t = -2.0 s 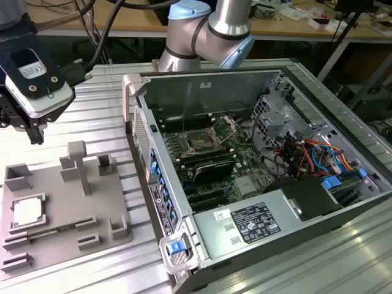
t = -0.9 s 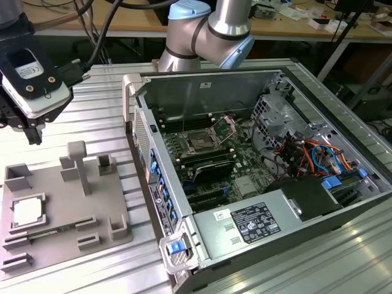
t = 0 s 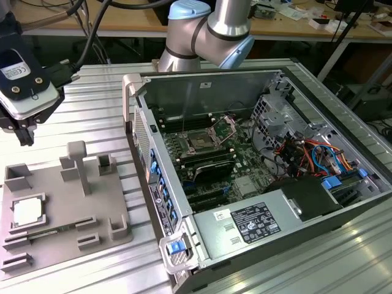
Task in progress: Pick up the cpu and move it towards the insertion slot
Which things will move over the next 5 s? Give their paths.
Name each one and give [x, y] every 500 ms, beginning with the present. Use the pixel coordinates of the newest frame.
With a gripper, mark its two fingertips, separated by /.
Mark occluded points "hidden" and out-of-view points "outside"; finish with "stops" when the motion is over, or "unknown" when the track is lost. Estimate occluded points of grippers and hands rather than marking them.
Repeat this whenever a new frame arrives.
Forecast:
gripper: [33, 147]/[33, 147] [29, 147]/[29, 148] [28, 148]/[27, 148] [28, 148]/[27, 148] [24, 148]/[24, 148] [18, 150]/[17, 150] [16, 150]/[16, 151] [16, 150]/[16, 151] [19, 150]/[13, 151] [28, 149]/outside [32, 151]/outside

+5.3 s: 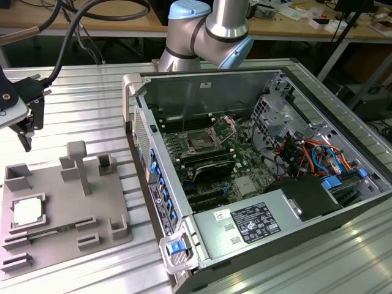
gripper: [31, 152]/outside [32, 152]/outside [32, 152]/outside [32, 153]/outside [34, 157]/outside [36, 160]/outside [37, 163]/outside [38, 163]/outside [42, 163]/outside [42, 170]/outside [41, 177]/outside

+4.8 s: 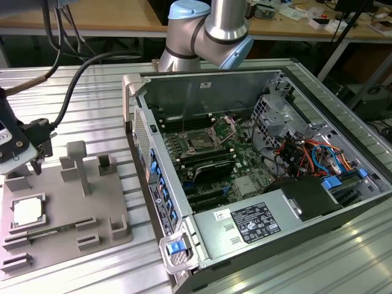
gripper: [42, 175]/outside [40, 183]/outside [38, 188]/outside [38, 192]/outside [39, 192]/outside [40, 196]/outside [42, 199]/outside [44, 202]/[2, 212] stops

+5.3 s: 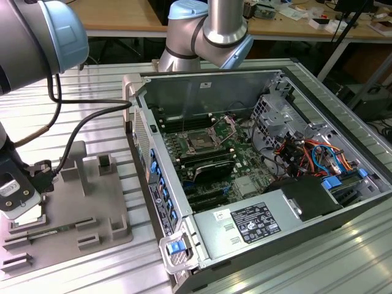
gripper: [45, 205]/[4, 215] [46, 207]/[6, 217] [49, 208]/[9, 218] [51, 209]/[12, 219] [52, 211]/[14, 220] [53, 211]/[15, 221] [53, 212]/[15, 221] [53, 212]/[15, 222] [53, 212]/[15, 222] [50, 213]/[20, 221] [50, 214]/[20, 221]

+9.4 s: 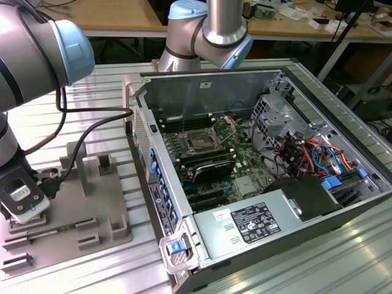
silver CPU in grey carrier: [26, 208] [26, 207] [25, 206] [25, 205] [24, 204] [23, 203] [23, 202] [23, 202] [22, 201] [22, 200] [21, 198]
gripper: [47, 212]/[19, 219] [46, 211]/[19, 218] [46, 210]/[18, 217] [45, 210]/[17, 217] [45, 209]/[17, 216] [44, 208]/[16, 215] [44, 208]/[15, 215] [44, 207]/[15, 214] [43, 207]/[14, 214] [43, 206]/[14, 213] [41, 204]/[12, 211]

